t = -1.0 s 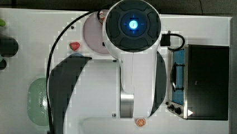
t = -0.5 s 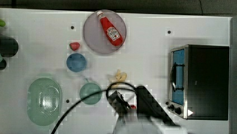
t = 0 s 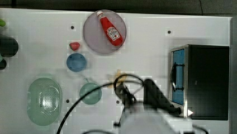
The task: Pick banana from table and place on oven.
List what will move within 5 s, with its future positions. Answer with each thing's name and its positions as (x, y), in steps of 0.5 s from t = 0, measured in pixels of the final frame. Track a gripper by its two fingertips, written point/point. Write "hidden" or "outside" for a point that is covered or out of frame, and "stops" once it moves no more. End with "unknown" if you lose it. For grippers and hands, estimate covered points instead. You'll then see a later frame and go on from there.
peeled yellow toy banana: (118, 79) (118, 79) (118, 79) hidden hidden hidden (116, 68) (122, 66) (171, 70) (192, 74) (212, 78)
gripper: (142, 116)/(125, 92) (135, 96)/(123, 79) (127, 86)/(116, 72) (123, 90)/(113, 78) (117, 90)/(109, 82) (115, 84)/(111, 80) (115, 78)/(110, 73) (127, 79)/(121, 72) (171, 83)/(165, 74) (203, 84)/(197, 78) (218, 91)/(211, 86)

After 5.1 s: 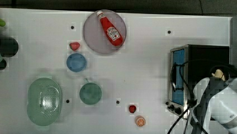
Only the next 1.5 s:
gripper: (220, 95)/(212, 89) (224, 94)/(206, 84) (225, 88)/(204, 77) (210, 81)/(188, 65)

